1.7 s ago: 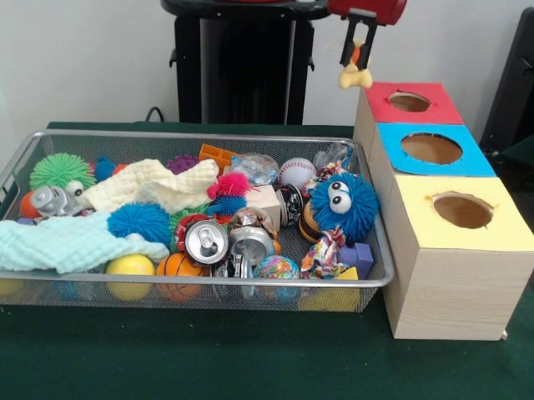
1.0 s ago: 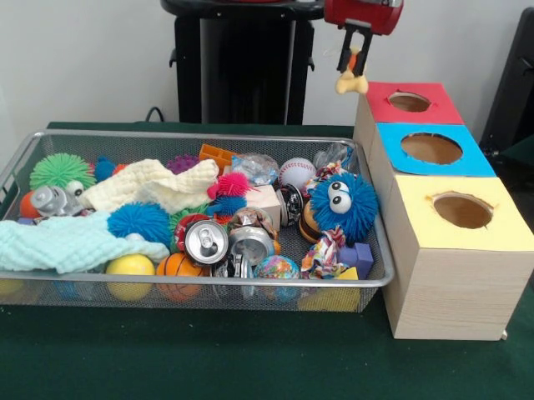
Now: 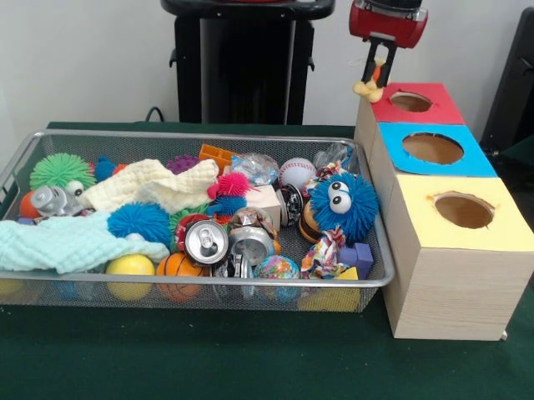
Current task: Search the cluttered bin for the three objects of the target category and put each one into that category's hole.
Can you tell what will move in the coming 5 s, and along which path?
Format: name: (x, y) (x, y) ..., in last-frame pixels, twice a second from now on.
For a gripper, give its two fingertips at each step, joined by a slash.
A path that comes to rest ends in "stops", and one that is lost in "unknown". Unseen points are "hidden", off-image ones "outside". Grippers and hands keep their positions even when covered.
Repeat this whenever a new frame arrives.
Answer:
yellow plush duck: (372, 82) (391, 81) (402, 82) (400, 85) (402, 89) (411, 94) (416, 97) stops
gripper: (371, 83)/(369, 82) (387, 81)/(385, 81) (400, 80)/(398, 79) (394, 83)/(392, 83) (397, 88)/(395, 88) (407, 96)/(405, 96) (409, 106)/(407, 106) (418, 112)/(394, 105) (418, 112)/(394, 105) (406, 108)/(404, 108) (409, 102)/(407, 102)

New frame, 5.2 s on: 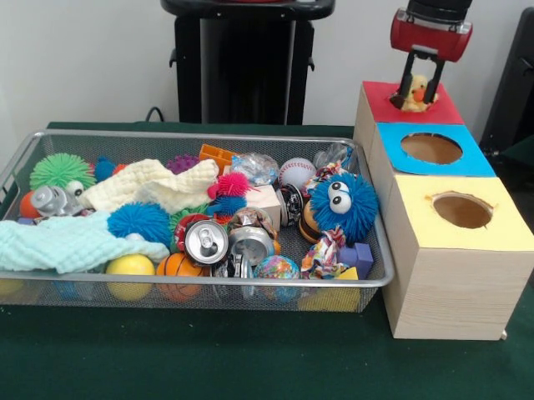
gripper: (420, 98)/(399, 93) (421, 94)/(393, 87) (412, 87)/(384, 80) (390, 79)/(362, 71) (333, 86)/(305, 75) (273, 101)/(244, 90) (267, 128)/(236, 118) (279, 152)/(248, 143) (276, 180)/(245, 172) (268, 200)/(236, 192) (235, 200)/(202, 191)

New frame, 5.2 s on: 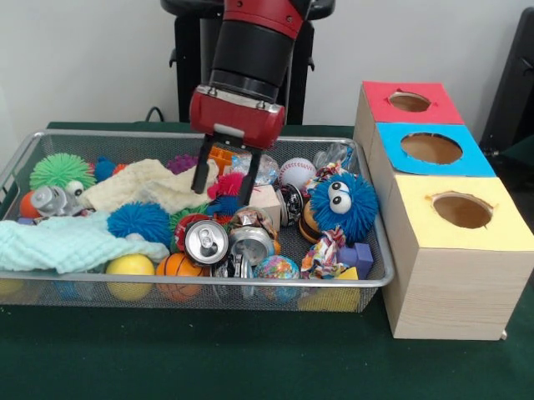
gripper: (235, 200)/(202, 191) (185, 219)/(151, 208) (179, 272)/(145, 262) (197, 302)/(162, 292) (208, 309)/(173, 299) (241, 304)/(206, 295) (255, 280)/(221, 271) (254, 253)/(221, 244) (226, 247)/(194, 236) (202, 266)/(170, 255) (191, 293)/(160, 282)

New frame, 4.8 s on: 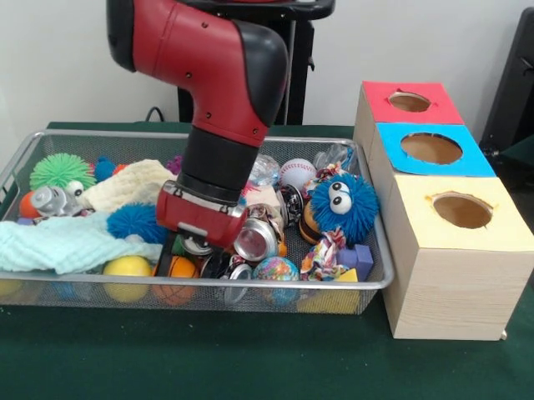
crushed red can: (195, 234) (190, 238) (189, 239) (190, 239) (195, 237) (217, 232) (239, 229) (238, 228) (236, 226) (231, 215) (237, 205)
crushed black can: (227, 277) (227, 277) (227, 277) (228, 276) (230, 275) (240, 271) (256, 267) (258, 265) (260, 261) (265, 252) (266, 254)
crushed brown can: (258, 233) (255, 234) (255, 234) (255, 234) (256, 234) (269, 235) (298, 238) (299, 235) (299, 230) (304, 227) (301, 225)
small orange basketball: (175, 281) (174, 281) (174, 281) (175, 280) (179, 279) (195, 275) (212, 273) (213, 272) (214, 271) (212, 276) (209, 278)
gripper: (191, 293)/(160, 282) (189, 293)/(158, 284) (189, 292)/(159, 284) (190, 290)/(160, 282) (197, 285)/(166, 277) (238, 273)/(207, 266) (263, 270)/(233, 264) (265, 268)/(236, 262) (266, 264)/(238, 258) (272, 250)/(244, 243) (291, 225)/(264, 217)

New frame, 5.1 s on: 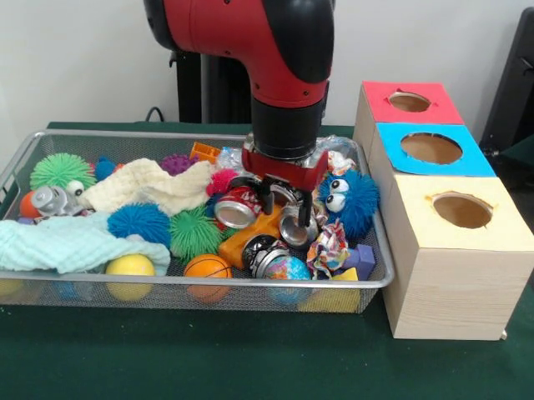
multicolored spiky caterpillar toy: (222, 204) (222, 204) (222, 204) (221, 204) (214, 203) (202, 204) (189, 207) (180, 212) (173, 217) (164, 216) hidden
cream cloth: (148, 186) (148, 186) (148, 186) (148, 186) (144, 187) (138, 190) (130, 194) (122, 198) (117, 202) (112, 201) (107, 200)
crushed red can: (239, 203) (255, 207) (253, 207) (250, 206) (237, 208) (227, 216) (234, 222) (236, 220) (234, 222) (222, 221) (213, 219)
crushed brown can: (300, 224) (300, 219) (298, 217) (294, 222) (292, 230) stops
blue puffer ball with eyes: (348, 203) (348, 200) (347, 198) (342, 206) (337, 216) stops
gripper: (295, 221)/(269, 212) (302, 211)/(276, 202) (298, 204)/(272, 194) (264, 188)/(239, 177) (228, 191)/(204, 179) (210, 201)/(186, 188) (181, 214)/(158, 200) (176, 215)/(153, 201) (161, 230)/(137, 216) (143, 231)/(119, 216) (124, 234)/(114, 228)

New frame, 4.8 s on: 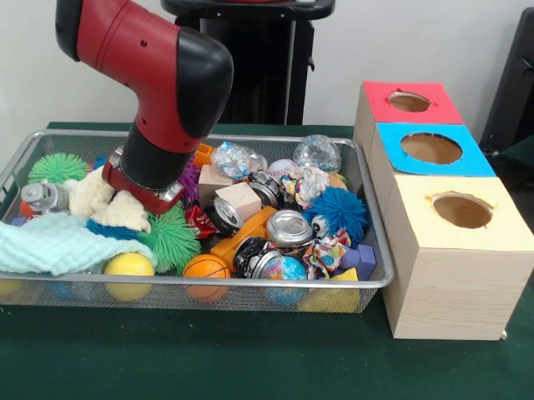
multicolored spiky caterpillar toy: hidden hidden hidden hidden (166, 205) (190, 199) (239, 189) (300, 172) (319, 183) (289, 235) (288, 235)
cream cloth: (108, 200) (107, 200) (107, 198) (109, 194) (113, 195) (119, 203) (142, 212) (150, 216) stops
crushed red can: (214, 219) (211, 217) (211, 217) (212, 218) (220, 220) (235, 221) (259, 206) (263, 208) (259, 207) (242, 202) (237, 203)
gripper: (130, 235)/(107, 221) (119, 232)/(119, 232) (121, 229)/(121, 229) (128, 217)/(128, 217) (140, 206)/(139, 206) (165, 197)/(165, 197) (219, 182)/(219, 182) (282, 161)/(282, 161) (313, 160)/(308, 158) (325, 165)/(297, 148) (319, 163)/(292, 146)

